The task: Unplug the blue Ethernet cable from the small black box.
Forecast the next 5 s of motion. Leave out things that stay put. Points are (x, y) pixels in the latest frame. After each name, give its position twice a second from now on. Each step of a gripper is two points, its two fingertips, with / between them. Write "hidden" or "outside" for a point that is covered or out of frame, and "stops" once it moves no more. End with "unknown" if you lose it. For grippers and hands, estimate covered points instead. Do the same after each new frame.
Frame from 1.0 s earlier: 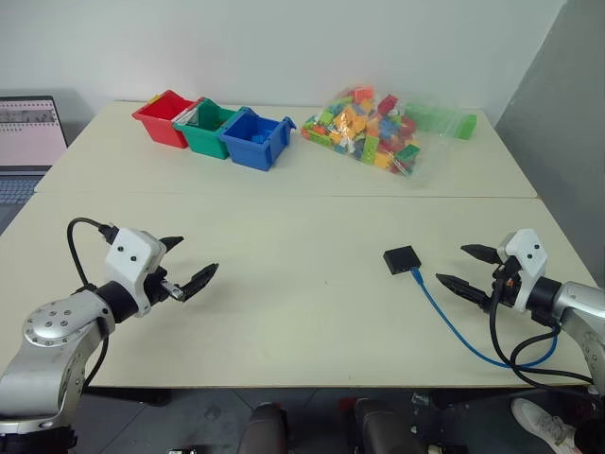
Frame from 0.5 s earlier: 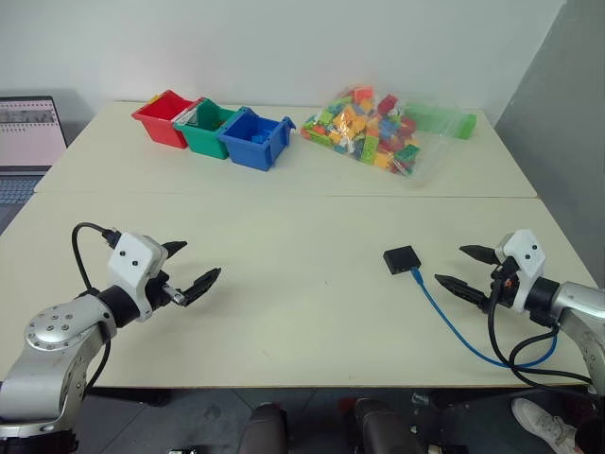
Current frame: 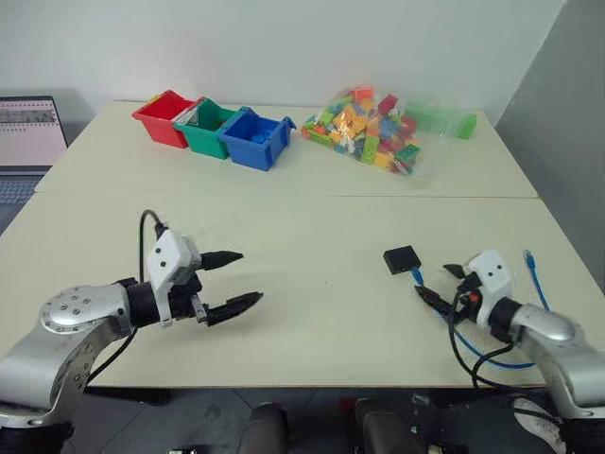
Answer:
small black box: (402, 259) (402, 259) (371, 258) (309, 265) (301, 272) (295, 273) (286, 291) (286, 295) (285, 296) (287, 295) (279, 287)
blue Ethernet cable: (494, 325) (494, 325) (483, 307) (443, 282) (435, 282) (430, 282) (425, 288) (424, 289) (424, 289) (425, 289) (434, 282)
left gripper: (243, 255)/(263, 294) (264, 261)/(278, 305) (264, 267)/(277, 305) (281, 259)/(284, 280) (288, 260)/(293, 277) (293, 263)/(298, 275) (288, 283)/(290, 294) (288, 286)/(290, 298) (288, 287)/(290, 299) (290, 285)/(292, 297) (282, 279)/(285, 289)
right gripper: (442, 266)/(415, 286) (425, 271)/(406, 280) (394, 260)/(389, 266) (332, 248)/(332, 259) (324, 252)/(324, 263) (319, 252)/(320, 264) (327, 260)/(329, 289) (308, 275)/(305, 295) (305, 275)/(302, 293) (308, 279)/(306, 289) (335, 252)/(332, 258)

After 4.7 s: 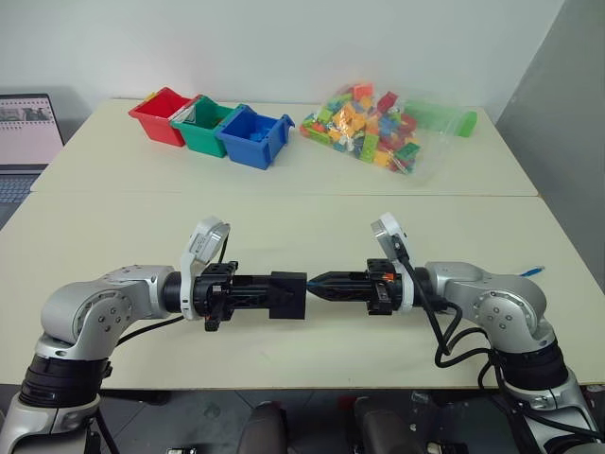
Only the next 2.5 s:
small black box: (288, 295) (273, 282) (255, 254) (218, 204) (205, 213) (200, 217)
blue Ethernet cable: (425, 289) (440, 278) (449, 270) (449, 272) stops
left gripper: (291, 286)/(293, 297) (276, 274)/(279, 284) (257, 248)/(262, 256) (215, 201)/(225, 208) (190, 222)/(213, 230) (168, 240)/(200, 251)
right gripper: (308, 281)/(306, 288) (353, 232)/(349, 238) (378, 197)/(367, 208) (353, 202)/(338, 230) (349, 207)/(334, 237) (359, 214)/(344, 241)

